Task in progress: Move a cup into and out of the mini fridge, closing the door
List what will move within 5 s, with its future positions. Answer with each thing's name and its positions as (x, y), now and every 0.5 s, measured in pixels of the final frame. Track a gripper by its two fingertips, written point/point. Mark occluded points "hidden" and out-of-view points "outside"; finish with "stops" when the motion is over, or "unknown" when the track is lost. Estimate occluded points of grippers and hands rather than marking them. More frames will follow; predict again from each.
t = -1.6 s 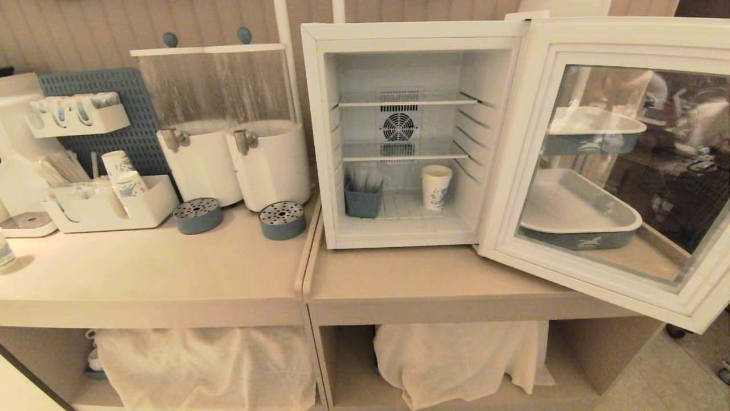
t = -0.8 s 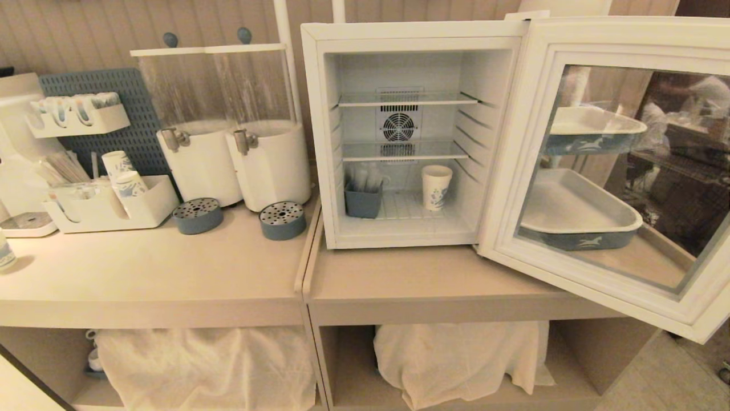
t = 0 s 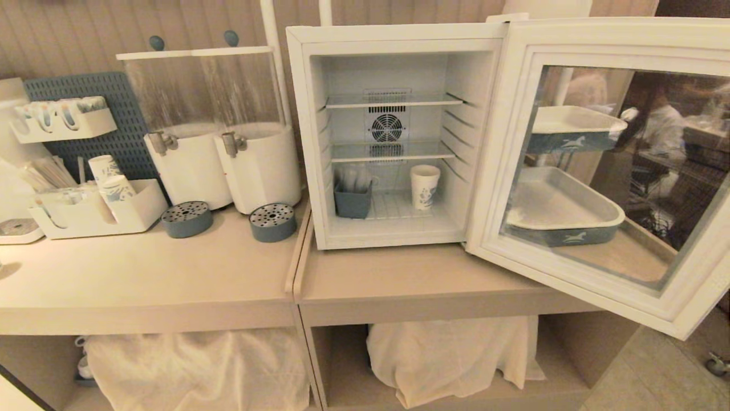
white paper cup with blue print: (424, 187) (450, 189) (477, 190) (510, 197) (523, 200) stops
white mini fridge door with glass window: (600, 168) (630, 167) (661, 167) (693, 170) (705, 172) stops
robot's right gripper: outside outside outside outside outside outside (601, 222)/(603, 222) (528, 254)/(543, 251) (513, 251)/(545, 244) (519, 230)/(560, 223) (517, 220)/(559, 213)

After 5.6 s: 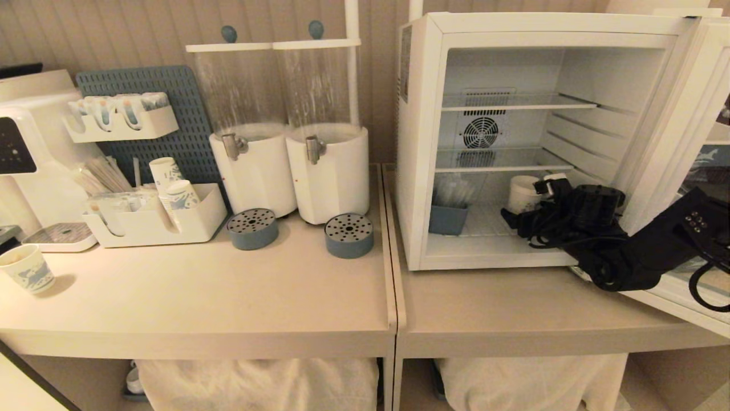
white paper cup with blue print: (525, 200) (525, 200) (526, 200) (587, 203) (647, 207) (709, 217) hidden hidden hidden hidden hidden
white mini fridge door with glass window: (712, 171) (712, 171) (712, 171) (710, 171) (709, 171) (707, 173) (705, 174) (706, 173) (701, 170) (673, 160) (679, 159)
robot's right gripper: (511, 218)/(551, 211) (506, 217)/(545, 210) (515, 213)/(539, 209) (525, 222)/(548, 218) (558, 229)/(585, 223) (702, 260)/outside outside outside outside stops

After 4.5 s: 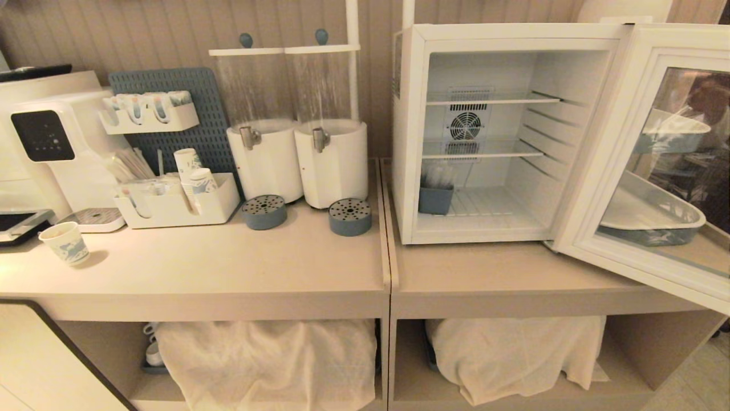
white mini fridge door with glass window: (673, 160) (679, 159) (684, 159) (721, 163) (717, 179) (724, 234) hidden hidden hidden hidden hidden
robot's right gripper: outside outside outside outside outside outside outside outside outside (597, 209)/(628, 209) (501, 208)/(524, 205)

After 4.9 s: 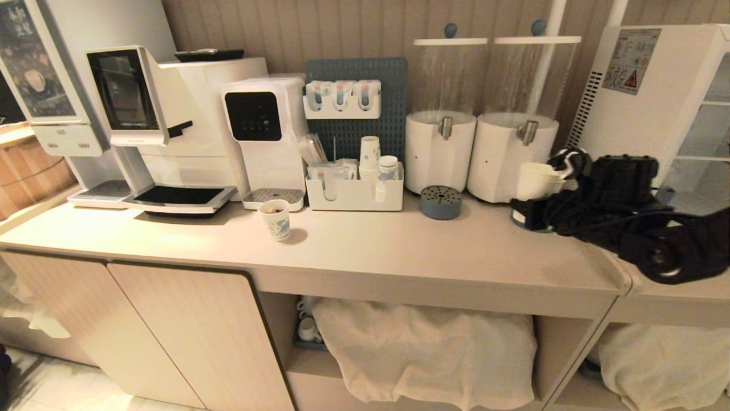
white paper cup with blue print: (536, 193) (525, 207) (514, 222) (507, 232) (508, 233) (511, 232) stops
robot's right gripper: (514, 210)/(538, 207) (490, 225)/(511, 222) (488, 255)/(508, 251) (494, 269)/(514, 265) (497, 270)/(517, 266) (497, 271)/(523, 266) (498, 272)/(525, 266) (507, 274)/(529, 269) (520, 273)/(521, 273) (530, 283)/(531, 283) (591, 293)/(592, 292)

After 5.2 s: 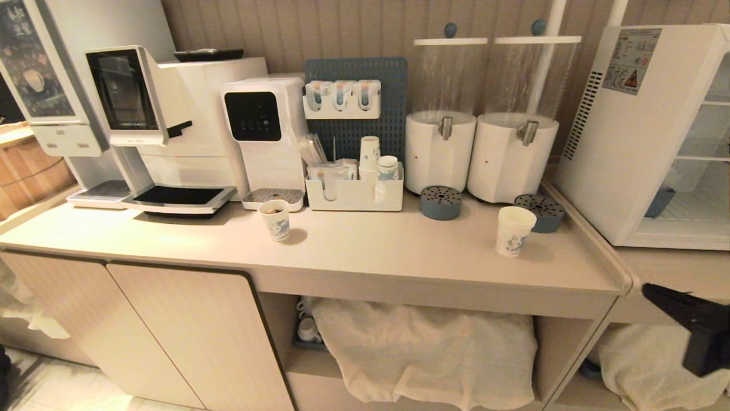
white paper cup with blue print: (514, 231) (514, 231) (513, 231) (513, 231) (513, 231) (477, 232) (441, 233) (388, 236) (335, 239) (281, 243) (227, 247)
white mini fridge door with glass window: hidden hidden hidden hidden hidden hidden (721, 234) (714, 182) (699, 167) (676, 164) (633, 168)
robot's right gripper: (643, 301)/(644, 300) outside outside outside outside stops

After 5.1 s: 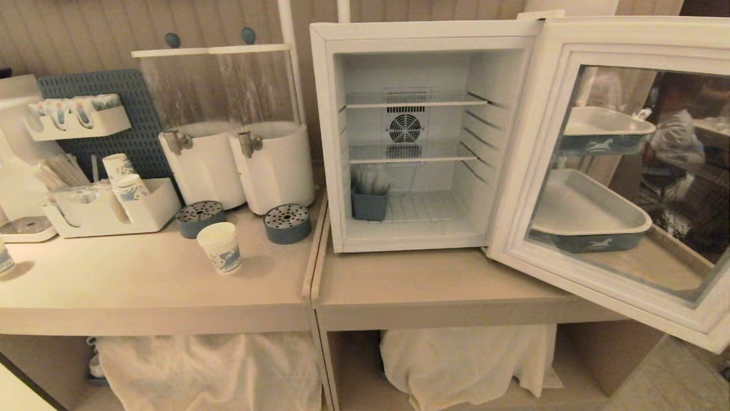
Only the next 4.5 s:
white paper cup with blue print: (220, 248) (165, 253) (115, 260) (95, 264) stops
white mini fridge door with glass window: (627, 169) (581, 172) (537, 174) (519, 175) (519, 175) (521, 174) (522, 174) (522, 174) (521, 174) (514, 186)
robot's right gripper: outside outside outside outside outside (696, 181)/(697, 182) (681, 177)/(681, 178) (656, 186)/(655, 187) (626, 191)/(625, 192) (618, 202)/(617, 203)

